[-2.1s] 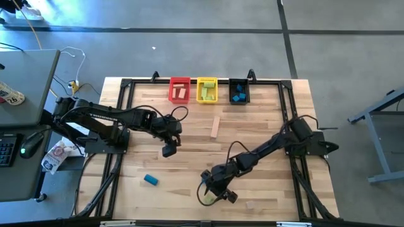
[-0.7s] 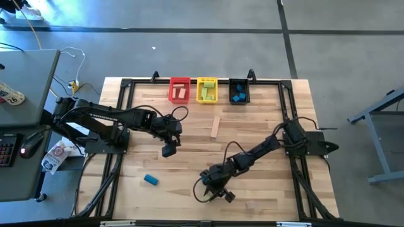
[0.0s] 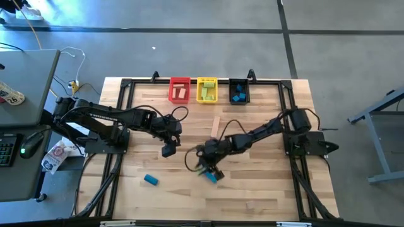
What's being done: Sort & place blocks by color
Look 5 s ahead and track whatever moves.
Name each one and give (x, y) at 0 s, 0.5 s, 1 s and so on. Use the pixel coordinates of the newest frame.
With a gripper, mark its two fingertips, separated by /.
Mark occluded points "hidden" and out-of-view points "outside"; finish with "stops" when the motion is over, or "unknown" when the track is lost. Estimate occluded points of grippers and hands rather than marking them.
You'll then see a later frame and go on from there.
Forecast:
green rectangular block: (201, 169) (198, 131) (203, 109) (209, 87) stops
blue block: (151, 180) (151, 180) (151, 180) (151, 180) (151, 180) (151, 180) hidden hidden hidden hidden (198, 153)
robot's left gripper: (179, 137)/(180, 145) (178, 136)/(178, 144) (173, 138)/(173, 147) (168, 147)/(167, 156) (162, 160)/(161, 168) (156, 169)/(154, 178) (152, 173)/(150, 182) (148, 174)/(147, 183) (152, 174)/(151, 178) (171, 160)/(171, 165) (193, 152)/(194, 157)
robot's right gripper: (199, 174)/(196, 170) (196, 133)/(195, 129) (204, 98)/(205, 94) (209, 89)/(211, 86) (209, 92)/(212, 88) (206, 94)/(210, 88) (203, 93)/(207, 87) (202, 97)/(205, 91) (206, 113)/(208, 105) (210, 139)/(208, 131) (211, 153)/(208, 144)

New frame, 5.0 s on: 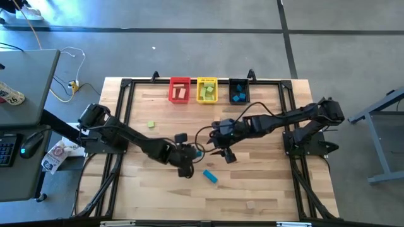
blue block: (198, 153) (207, 151) (210, 144) hidden hidden hidden hidden hidden hidden hidden hidden
robot's left gripper: (193, 152)/(194, 157) (206, 149)/(206, 153) (211, 145)/(211, 150) (210, 138)/(212, 144) (207, 131)/(210, 139) (207, 131)/(210, 139) (207, 131)/(210, 139) (207, 132)/(210, 140) (207, 132)/(210, 140) (206, 132)/(210, 140) (203, 133)/(206, 141)
robot's right gripper: (211, 153)/(208, 144) (211, 154)/(207, 145) (210, 152)/(207, 144) (209, 144)/(208, 140) (218, 125)/(218, 121) (227, 100)/(229, 97) (235, 90)/(237, 88) (235, 93)/(238, 92) (235, 89)/(239, 87) (235, 86)/(240, 83) (230, 106)/(233, 101)

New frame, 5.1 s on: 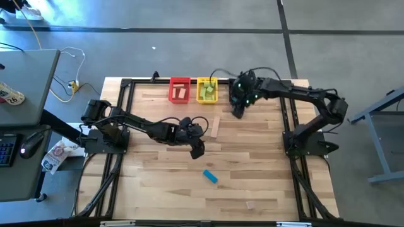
plain wooden cube: (250, 205) (250, 205) (250, 205) (250, 205) hidden hidden hidden hidden hidden hidden (226, 137)
robot's left gripper: (201, 133)/(205, 141) (198, 133)/(202, 141) (198, 133)/(202, 141) (198, 134)/(202, 141) (198, 134)/(202, 141) (198, 134)/(202, 141) (198, 134)/(202, 141) (198, 134)/(202, 141) (201, 133)/(204, 141) (211, 133)/(215, 140) (218, 131)/(221, 137)
robot's right gripper: (231, 111)/(234, 105) (238, 141)/(240, 134) (251, 170)/(250, 162) (256, 188)/(255, 179) (253, 204)/(251, 194) (252, 210)/(250, 200) (252, 209)/(250, 200) (249, 207)/(249, 202) (242, 187)/(242, 183) (233, 159)/(233, 155) (228, 139)/(228, 135)

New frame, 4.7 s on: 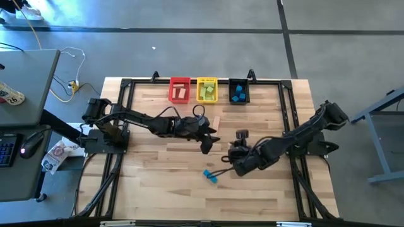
plain wooden cube: (230, 145) (223, 131) (222, 131) (220, 131) (218, 129) (214, 122) hidden hidden hidden hidden hidden
robot's left gripper: (216, 132)/(220, 139) (219, 130)/(222, 136) (218, 128)/(222, 134) (218, 128)/(222, 134) (219, 128)/(222, 133) (217, 126)/(219, 130) (201, 107)/(204, 110) (184, 92)/(188, 95) (178, 92)/(181, 94) (177, 92)/(182, 95) (181, 93)/(187, 97)
robot's right gripper: (231, 149)/(231, 145) (223, 133)/(224, 129) (221, 131)/(221, 127) (219, 133)/(219, 129) (217, 134)/(217, 129) (217, 133)/(217, 125) (215, 132)/(216, 122) (211, 139)/(213, 130) (208, 151)/(210, 142) (207, 166)/(210, 158) (205, 176)/(207, 168)

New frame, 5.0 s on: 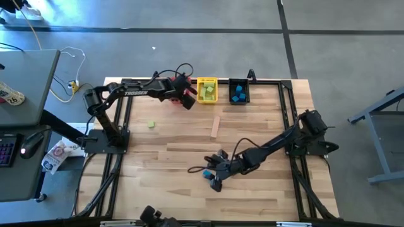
long blue block: (210, 176) (210, 176) (210, 176) (211, 168) (213, 156) hidden hidden (236, 91) stops
robot's left gripper: (181, 93)/(187, 97) (179, 93)/(185, 98) (177, 91)/(183, 97) (172, 89)/(177, 96) (166, 95)/(170, 101) (159, 104)/(163, 111) (159, 107)/(163, 114) (156, 108)/(158, 116) (151, 116)/(152, 123) stops
robot's right gripper: (205, 176)/(207, 168) (206, 177)/(209, 169) (207, 178)/(209, 170) (211, 167)/(213, 164) (213, 160)/(214, 157) (220, 134)/(221, 131) (232, 101)/(234, 99) (235, 94)/(237, 92) (235, 93)/(238, 90) (234, 94)/(238, 90) (234, 90)/(238, 85)

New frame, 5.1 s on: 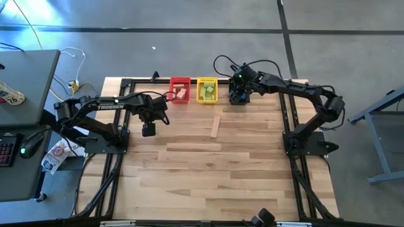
robot's left gripper: (151, 118)/(151, 126) (150, 120)/(150, 127) (149, 121)/(150, 128) (150, 124)/(150, 129) (151, 125)/(152, 129) (172, 119)/(172, 123) (191, 104)/(192, 107) (197, 88)/(199, 92) (202, 88)/(204, 92) (202, 90)/(205, 94) (198, 89)/(203, 95)
robot's right gripper: (233, 90)/(238, 85) (232, 91)/(236, 86) (232, 91)/(236, 87) (229, 97)/(233, 93) (227, 111)/(229, 105) (224, 121)/(227, 115) (218, 125)/(220, 119) (216, 123)/(218, 117) (216, 123)/(218, 117) (216, 123)/(218, 117) (214, 122)/(215, 115)

